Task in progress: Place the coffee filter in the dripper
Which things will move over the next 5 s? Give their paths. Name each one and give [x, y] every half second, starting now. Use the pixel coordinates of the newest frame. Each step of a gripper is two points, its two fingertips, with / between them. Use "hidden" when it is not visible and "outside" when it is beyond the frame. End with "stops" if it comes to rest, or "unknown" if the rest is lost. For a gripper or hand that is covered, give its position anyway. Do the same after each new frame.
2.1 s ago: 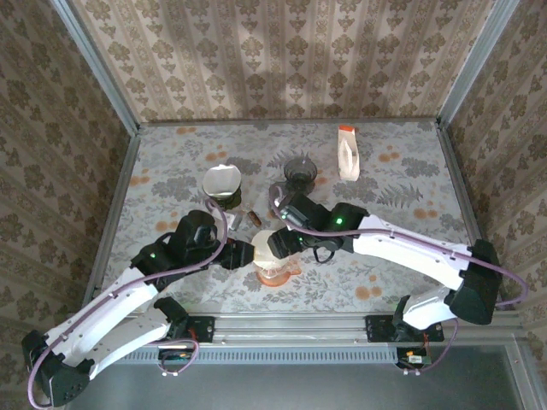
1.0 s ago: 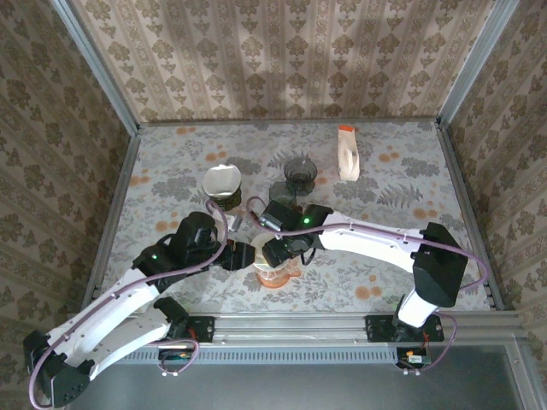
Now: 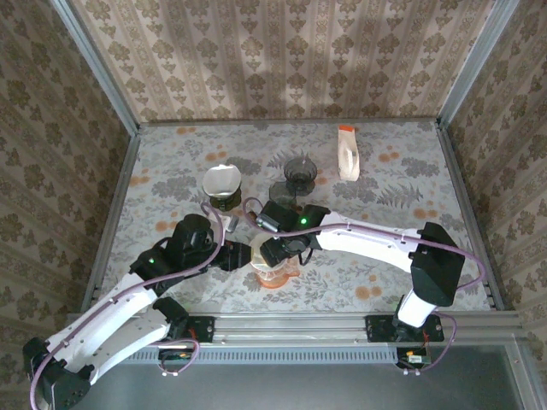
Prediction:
robot's right gripper: [271, 255]/[290, 243] [271, 246]/[292, 234] [281, 247]/[298, 238] [281, 247]/[298, 238] [281, 247]/[299, 237] [282, 244]/[301, 235] [281, 247]/[300, 238] [269, 253]/[288, 242] stops

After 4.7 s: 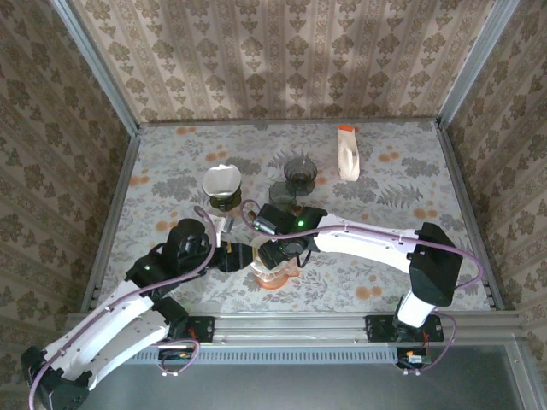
orange glass server: [274, 272] [274, 272] [274, 272] [274, 272] [274, 272] [274, 272] [274, 272] [274, 272] [276, 272] [280, 272] [296, 271]
clear dripper: [269, 256] [269, 256] [269, 256] [269, 256] [269, 256] [269, 256] [269, 256] [269, 256] [271, 256] [276, 255] [295, 253]
white paper coffee filter: [268, 252] [268, 252] [268, 252] [268, 252] [268, 252] [268, 252] [268, 252] [268, 252] [271, 252] [277, 251] [296, 248]
robot's left gripper: [244, 249]/[255, 252] [246, 253]/[253, 254] [247, 253]/[253, 254] [247, 253]/[253, 254] [244, 252]/[255, 254] [236, 247]/[256, 250] [222, 253]/[237, 254] [233, 277]/[242, 274] [245, 273]/[251, 270] [253, 274]/[259, 271] [267, 270]/[273, 267]
robot's right gripper: [269, 258]/[288, 246] [269, 256]/[289, 244] [273, 242]/[294, 231] [283, 246]/[299, 238] [280, 242]/[302, 231] [286, 235]/[308, 225] [304, 234]/[328, 226] [316, 235]/[339, 228] [325, 233]/[349, 226] [331, 226]/[355, 221] [334, 213]/[358, 210]

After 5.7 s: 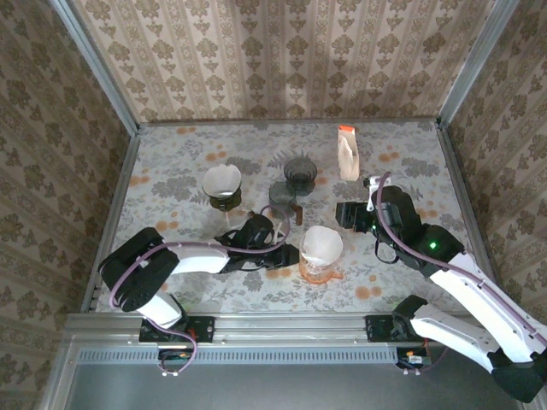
orange glass server: [318, 268] [318, 268] [318, 268] [318, 268] [321, 267] [336, 255] [342, 245] [348, 235] [353, 227] stops
clear dripper: [320, 249] [320, 249] [320, 249] [320, 249] [324, 249] [338, 235] hidden hidden hidden [360, 207] [360, 207]
white paper coffee filter: [322, 245] [322, 245] [322, 245] [322, 245] [327, 244] [341, 231] hidden hidden hidden [362, 202] [362, 202]
robot's left gripper: [296, 261]/[301, 260] [277, 267]/[291, 269] [279, 272]/[293, 287] [292, 270]/[305, 286] [301, 269]/[313, 282] [314, 258]/[325, 269] [330, 236]/[341, 245] [325, 234]/[337, 246] [292, 228]/[313, 254] [237, 235]/[261, 253] [230, 238]/[255, 254]
robot's right gripper: [341, 205]/[364, 204] [345, 203]/[368, 202] [349, 202]/[373, 201] [354, 202]/[378, 201] [356, 203]/[380, 203] [356, 203]/[381, 202] [360, 205]/[385, 205] [360, 205]/[385, 204] [311, 213]/[333, 206] [285, 215]/[304, 208] [287, 212]/[303, 206]

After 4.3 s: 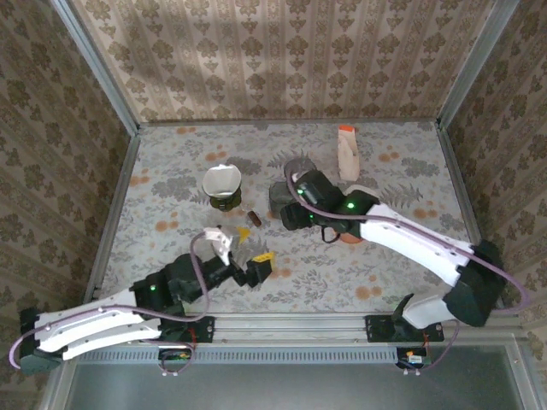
grey glass server with wooden handle: [284, 201] [284, 201] [284, 201] [288, 243] [294, 252] [297, 256] stops
smoky grey dripper: [300, 175] [300, 175] [300, 175] [300, 175] [300, 175] [300, 175] [300, 175] [300, 175] [298, 175] [292, 172] [291, 200]
robot's left gripper: [250, 232]/[273, 253] [231, 237]/[256, 253] [230, 238]/[255, 254] [231, 237]/[257, 253] [232, 238]/[258, 252] [233, 239]/[259, 252] [238, 240]/[263, 254] [237, 240]/[261, 254] stops
robot's right gripper: [287, 215]/[308, 207] [287, 212]/[305, 206] [292, 213]/[298, 210] [301, 250]/[306, 247] [304, 268]/[317, 260] [280, 205]/[301, 197] [295, 189]/[315, 184] [298, 191]/[315, 186] [305, 190]/[312, 188] [302, 187]/[305, 186] [310, 221]/[313, 219]

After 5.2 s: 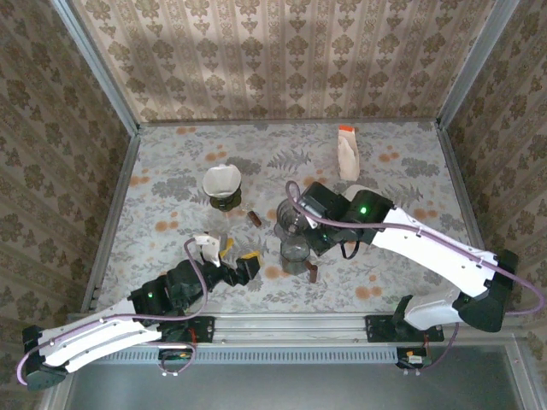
smoky grey dripper: [293, 219] [294, 232] [294, 239] stops
white paper coffee filter: [347, 155] [347, 155] [347, 155] [347, 155] [347, 155] [347, 155] [347, 155] [347, 155] [347, 155] [346, 151] [337, 143]
robot's left gripper: [233, 240]/[257, 252] [232, 240]/[257, 251] [232, 240]/[257, 251] [233, 241]/[257, 251] [241, 242]/[266, 254] [242, 243]/[268, 255] [239, 241]/[266, 253] stops
robot's right gripper: [312, 239]/[316, 236] [312, 254]/[315, 252] [312, 256]/[316, 252] [300, 262]/[319, 247] [310, 212]/[333, 204] [335, 151]/[347, 151] [343, 141]/[351, 140] [344, 145]/[352, 144] [345, 148]/[350, 147] [350, 140]/[351, 140] [347, 127]/[348, 127]

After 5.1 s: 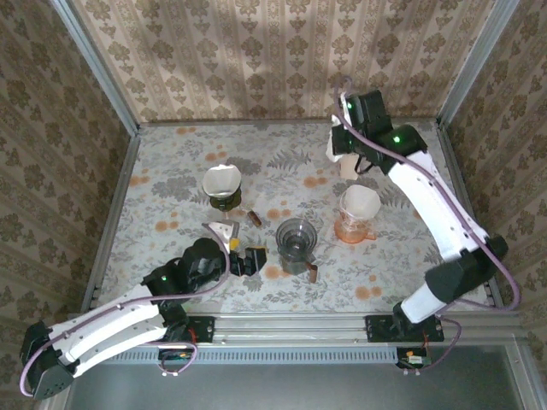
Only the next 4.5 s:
white paper coffee filter: [335, 142] [307, 212] [310, 243] [295, 239] [298, 239] [300, 238] [302, 237] [302, 236] [294, 235] [293, 234]
robot's left gripper: [239, 240]/[264, 248] [234, 237]/[259, 245] [236, 237]/[261, 247] [245, 229]/[267, 240] [263, 219]/[279, 230] [276, 226]/[286, 236] stops
robot's right gripper: [341, 134]/[342, 134] [314, 203]/[314, 203] [314, 229]/[314, 229] [308, 226]/[309, 226] [306, 224]/[307, 223] [305, 223]/[306, 223] [305, 225]/[305, 225] [303, 225]/[305, 225] [302, 225]/[319, 218] [304, 226]/[305, 226]

